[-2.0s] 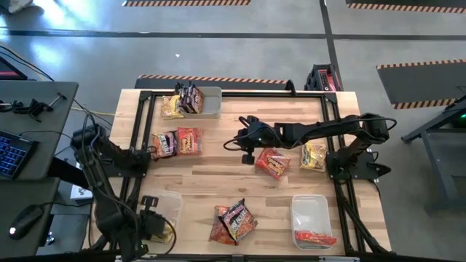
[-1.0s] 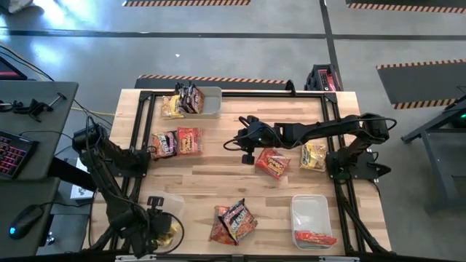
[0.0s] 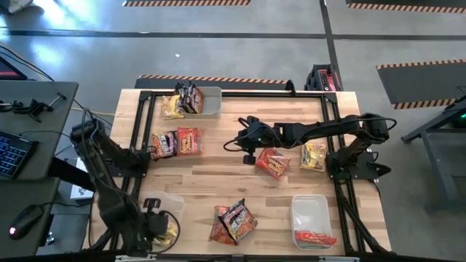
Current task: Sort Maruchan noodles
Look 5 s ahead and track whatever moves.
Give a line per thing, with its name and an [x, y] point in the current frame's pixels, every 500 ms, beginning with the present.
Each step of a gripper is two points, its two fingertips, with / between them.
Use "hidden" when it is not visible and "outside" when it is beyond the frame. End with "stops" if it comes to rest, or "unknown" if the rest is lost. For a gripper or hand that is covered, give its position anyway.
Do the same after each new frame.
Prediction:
red Maruchan noodle packet: [225, 226] [225, 226] [225, 226] [225, 226] [225, 226] [225, 226] [225, 211] [225, 186] [223, 170] [224, 170] [227, 172]
robot's left gripper: [158, 230]/[157, 235] [183, 211]/[183, 212] [196, 166]/[197, 166] [210, 188]/[209, 193] [217, 205]/[215, 211] [218, 208]/[217, 210] [217, 200]/[217, 200] [221, 177]/[221, 177] [221, 168]/[221, 168] [226, 160]/[226, 160] [227, 159]/[227, 159]
robot's right gripper: [235, 142]/[235, 139] [234, 150]/[234, 149] [239, 149]/[239, 148] [242, 147]/[242, 146] [242, 147]/[242, 146] [242, 147]/[242, 146] [241, 147]/[242, 147] [242, 159]/[242, 154] [239, 160]/[239, 148] [235, 170]/[234, 161] [236, 178]/[233, 164]

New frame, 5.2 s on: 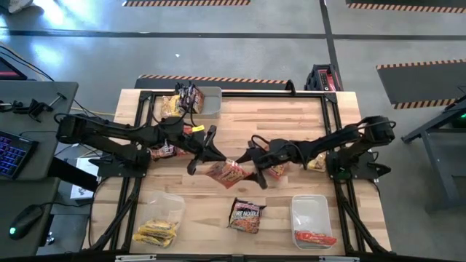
red Maruchan noodle packet: [229, 173] [229, 172] [224, 170] [223, 166] [229, 173] [234, 179] [237, 182] [237, 182] [238, 182] stops
robot's left gripper: [226, 160]/[226, 160] [226, 159]/[226, 159] [226, 159]/[226, 159] [226, 157]/[226, 157] [226, 158]/[226, 158] [220, 165]/[221, 169] [229, 168]/[229, 173] [228, 172]/[228, 177] [229, 180]/[229, 181] [232, 171]/[232, 171] [233, 169]/[233, 169]
robot's right gripper: [237, 177]/[234, 164] [240, 175]/[237, 161] [240, 171]/[237, 157] [236, 169]/[232, 156] [238, 168]/[233, 156] [240, 172]/[238, 163] [241, 172]/[239, 163] [241, 172]/[239, 163] [241, 171]/[240, 163] [248, 175]/[250, 170] [243, 174]/[244, 167]

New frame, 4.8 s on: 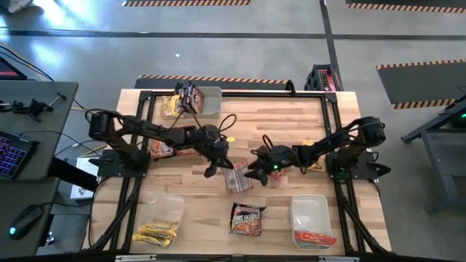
red Maruchan noodle packet: [237, 177] [235, 181] [234, 183] [232, 186] [230, 188] [230, 188] [229, 194] [228, 198] [229, 196] [232, 190] [233, 186]
robot's left gripper: [233, 169]/[233, 169] [234, 169]/[234, 169] [233, 162]/[233, 164] [232, 156]/[232, 163] [230, 166]/[229, 172] [232, 173]/[232, 178] [232, 181]/[230, 187] [230, 186]/[229, 186] [230, 184]/[230, 184] [233, 178]/[233, 178] [235, 174]/[235, 174]
robot's right gripper: [244, 175]/[246, 169] [241, 178]/[239, 170] [241, 180]/[240, 172] [239, 183]/[236, 175] [238, 185]/[235, 176] [238, 185]/[235, 176] [238, 185]/[235, 176] [238, 185]/[235, 176] [241, 193]/[239, 185] [236, 189]/[236, 182] [234, 188]/[234, 183]

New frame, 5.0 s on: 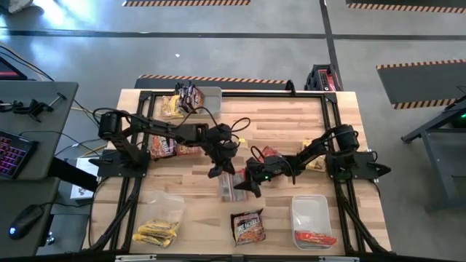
red Maruchan noodle packet: [233, 186] [233, 186] [242, 182] [279, 189] [310, 211] [320, 223] [318, 225] [319, 229] [319, 233] stops
red Maruchan noodle packet: [315, 238] [315, 238] [315, 238] [315, 238] [315, 238] [316, 238] [318, 239] [320, 242] [322, 246] stops
robot's left gripper: [235, 174]/[235, 174] [234, 168]/[233, 170] [227, 148]/[226, 152] [221, 133]/[221, 135] stops
robot's right gripper: [234, 188]/[234, 183] [234, 187]/[234, 183] [244, 183]/[243, 180] [274, 185]/[274, 181] [310, 212]/[311, 207] [315, 226]/[315, 221] [312, 228]/[311, 222] [313, 234]/[312, 223] [321, 244]/[320, 231] [321, 248]/[321, 235] [289, 218]/[287, 206]

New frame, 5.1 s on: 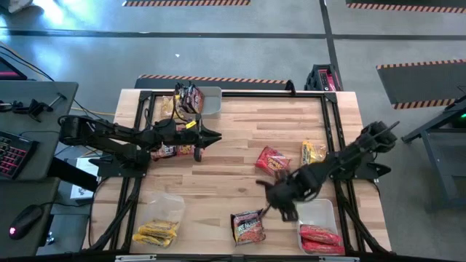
black Fire Noodle packet: [164, 145] [164, 145] [164, 145] [164, 145] [164, 145] [164, 146] [167, 151] [182, 155] [202, 157] [210, 160] [212, 163]
robot's left gripper: [222, 135]/[222, 138] [222, 135]/[222, 137] [213, 129]/[214, 131] [177, 143]/[180, 146] [169, 150]/[173, 157] [168, 154]/[168, 157] [169, 158]/[169, 158] [193, 165]/[193, 165] [217, 169]/[217, 169] [220, 167]/[220, 167] [219, 165]/[219, 165]
robot's right gripper: [279, 208]/[277, 196] [251, 173]/[251, 163] [248, 140]/[249, 135] [250, 131]/[250, 128] [250, 131]/[250, 129] [250, 130]/[250, 129] [249, 128]/[249, 126] [237, 148]/[240, 144] [222, 158]/[226, 159] [222, 166]/[226, 166] [229, 166]/[225, 158]

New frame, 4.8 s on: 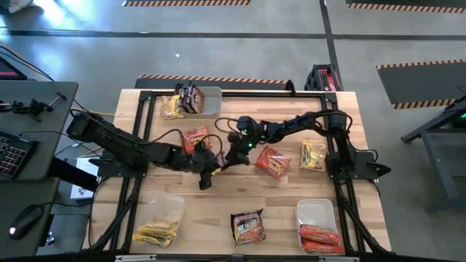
black Fire Noodle packet: [210, 161] [213, 167] [215, 171] [216, 170] [219, 166] [223, 155] [224, 152] [224, 151] [220, 150] [217, 149] [216, 149]
robot's left gripper: [220, 166]/[220, 166] [212, 155]/[212, 156] [215, 150]/[218, 155] [221, 158]/[222, 161] [223, 157]/[223, 157] [225, 145]/[225, 145] [226, 143]/[226, 143] [225, 140]/[225, 140] [222, 139]/[223, 140] [214, 136]/[215, 144] [221, 143]/[222, 154]
robot's right gripper: [226, 167]/[225, 162] [231, 169]/[228, 159] [233, 174]/[229, 165] [235, 174]/[231, 164] [244, 169]/[243, 161] [241, 159]/[242, 153] [231, 160]/[232, 152] [228, 158]/[229, 151] [229, 155]/[229, 152] [229, 154]/[229, 149] [225, 150]/[224, 146]

